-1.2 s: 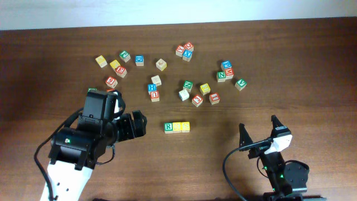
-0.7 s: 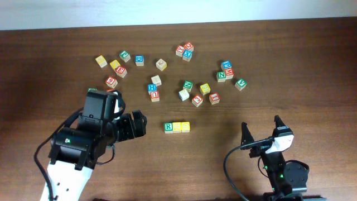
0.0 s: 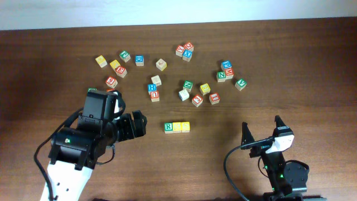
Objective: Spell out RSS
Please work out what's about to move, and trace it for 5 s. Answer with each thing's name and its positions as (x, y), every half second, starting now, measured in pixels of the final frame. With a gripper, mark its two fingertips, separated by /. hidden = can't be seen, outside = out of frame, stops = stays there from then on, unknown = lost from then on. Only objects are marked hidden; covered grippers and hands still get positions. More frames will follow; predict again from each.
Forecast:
robot's left gripper: (114, 128)/(143, 121) (113, 131)/(142, 124) (111, 129)/(140, 126) (100, 138)/(129, 137) (99, 130)/(129, 133) (96, 121)/(127, 125) (86, 130)/(115, 125) stops

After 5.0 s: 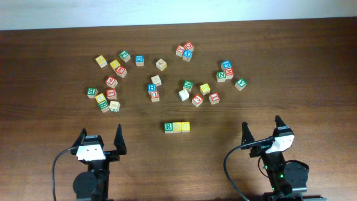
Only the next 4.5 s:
robot's right gripper: (245, 123)/(273, 118) (245, 123)/(273, 118) (248, 122)/(276, 118) (250, 121)/(280, 119) stops

